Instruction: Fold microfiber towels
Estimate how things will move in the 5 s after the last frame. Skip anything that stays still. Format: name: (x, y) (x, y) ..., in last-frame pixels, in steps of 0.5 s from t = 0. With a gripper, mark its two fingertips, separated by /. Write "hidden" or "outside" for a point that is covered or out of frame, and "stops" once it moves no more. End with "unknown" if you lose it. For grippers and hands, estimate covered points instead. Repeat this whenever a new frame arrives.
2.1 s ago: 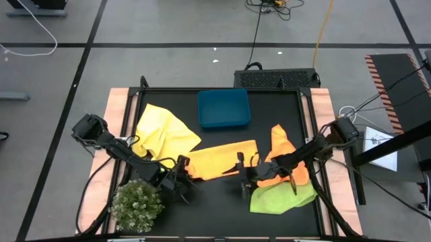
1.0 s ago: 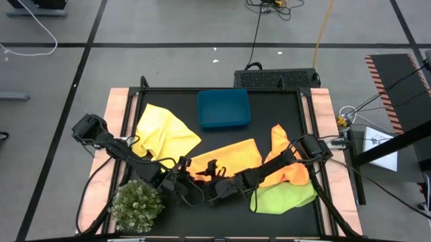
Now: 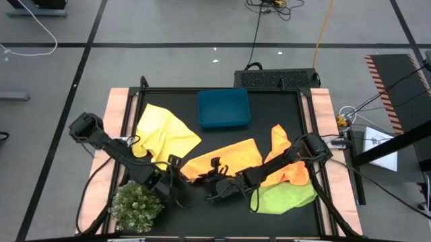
orange microfiber towel with white tag: (222, 160) (222, 160) (223, 160) (223, 159) (223, 162) (223, 164) (222, 161) (215, 167) (206, 175) (200, 188) (203, 184)
left gripper: (191, 189)/(187, 179) (188, 189)/(184, 177) (188, 188)/(184, 175) (189, 186)/(185, 170) (189, 193)/(186, 174) (190, 198)/(187, 176) (192, 194)/(189, 168) (187, 188)/(185, 170) (179, 182)/(178, 174) (173, 179)/(173, 177) (176, 170)/(176, 169)
right gripper: (198, 175)/(199, 178) (199, 170)/(200, 173) (199, 166)/(200, 168) (199, 164)/(200, 167) (203, 175)/(204, 177) (208, 183)/(209, 185) (209, 176)/(210, 179) (212, 176)/(213, 178) (216, 177)/(216, 179) (216, 181)/(216, 183) (214, 169)/(214, 170)

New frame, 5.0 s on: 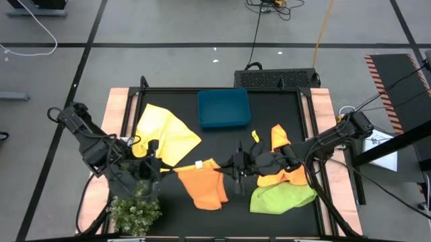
orange microfiber towel with white tag: (203, 184) (214, 143) (213, 152) (220, 175) (218, 173) (219, 169) (218, 166) (218, 165) (219, 163) stops
left gripper: (176, 170)/(176, 169) (185, 136)/(185, 134) (191, 171)/(191, 169) (201, 207)/(200, 205) (197, 190)/(197, 188) (204, 169)/(204, 167) (205, 151)/(205, 149) (206, 146)/(206, 144) (208, 144)/(208, 142) (207, 147)/(208, 141) (205, 158)/(205, 147)
right gripper: (214, 169)/(214, 170) (220, 128)/(220, 130) (227, 162)/(227, 164) (231, 193)/(232, 195) (228, 185)/(228, 187) (227, 167)/(227, 169) (227, 156)/(227, 158) (227, 155)/(227, 157) (230, 154)/(230, 156) (233, 153)/(233, 155) (229, 150)/(233, 159)

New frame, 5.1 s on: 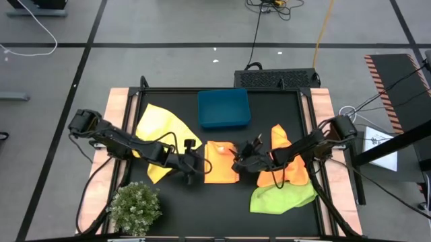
left gripper: (204, 161)/(204, 148) (205, 166)/(205, 154) (205, 167)/(205, 155) (205, 170)/(205, 162) (205, 168)/(205, 159) (206, 155)/(207, 147) (207, 151)/(207, 144) (207, 154)/(207, 146) (206, 163)/(205, 152) (209, 167)/(207, 158) (211, 173)/(209, 164)
right gripper: (228, 149)/(233, 160) (229, 151)/(227, 158) (226, 147)/(224, 153) (224, 148)/(222, 154) (226, 140)/(221, 145) (226, 137)/(221, 143) (226, 136)/(222, 142) (225, 138)/(222, 144) (223, 147)/(221, 153) stops

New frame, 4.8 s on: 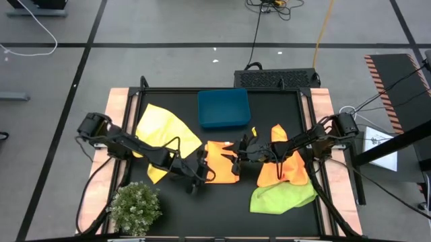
orange microfiber towel with white tag: (222, 162) (222, 162) (222, 162) (222, 162) (222, 162) (222, 162) (222, 162) (220, 158) (218, 154) stops
left gripper: (211, 170)/(207, 161) (212, 178)/(210, 169) (212, 184)/(212, 175) (212, 186)/(211, 175) (212, 186)/(212, 175) (212, 185)/(212, 176) (211, 180)/(212, 177) (213, 176)/(212, 173) (214, 173)/(212, 169) (215, 174)/(215, 166) (217, 175)/(218, 163)
right gripper: (222, 149)/(221, 155) (222, 149)/(221, 155) (223, 160)/(223, 167) (225, 181)/(228, 191) (227, 180)/(228, 192) (228, 180)/(229, 188) (228, 181)/(228, 184) (224, 175)/(224, 177) (220, 169)/(220, 171) stops

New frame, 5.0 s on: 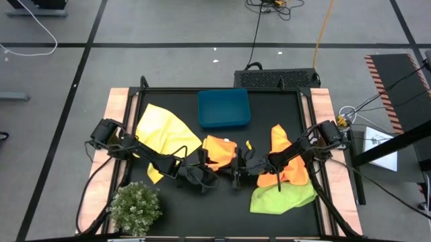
orange microfiber towel with white tag: (218, 153) (218, 152) (217, 148) (215, 147) (215, 147) (215, 147) (215, 147) (219, 140) (224, 119) (227, 106) (228, 108)
left gripper: (217, 175)/(218, 163) (220, 175)/(220, 166) (218, 169)/(215, 159) (216, 163)/(213, 155) (215, 160)/(213, 154) (215, 160)/(214, 154) (213, 155)/(212, 152) (208, 143)/(208, 141) (210, 118)/(210, 115) (214, 102)/(214, 100) (216, 103)/(216, 101)
right gripper: (219, 167)/(219, 169) (219, 167)/(219, 169) (221, 167)/(221, 169) (224, 159)/(223, 170) (224, 154)/(224, 167) (223, 152)/(224, 163) (223, 151)/(225, 158) (228, 141)/(229, 143) (237, 115)/(237, 117) (241, 101)/(242, 103) (242, 102)/(243, 104)

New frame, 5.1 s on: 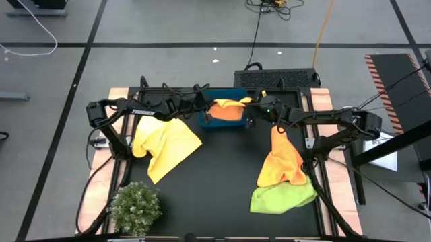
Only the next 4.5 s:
left gripper: (216, 104)/(216, 101) (215, 111)/(215, 106) (214, 115)/(213, 104) (222, 127)/(221, 115) (227, 129)/(225, 119) (226, 128)/(225, 120) (224, 125)/(224, 120) (221, 118)/(220, 116) (217, 114)/(216, 112) (214, 115)/(213, 113)
right gripper: (242, 103)/(243, 105) (241, 107)/(242, 109) (239, 109)/(240, 111) (239, 108)/(240, 110) (239, 106)/(239, 108) (238, 106)/(239, 108) (238, 107)/(239, 109) (239, 109)/(240, 111) (237, 108)/(238, 110) (235, 109)/(236, 113)

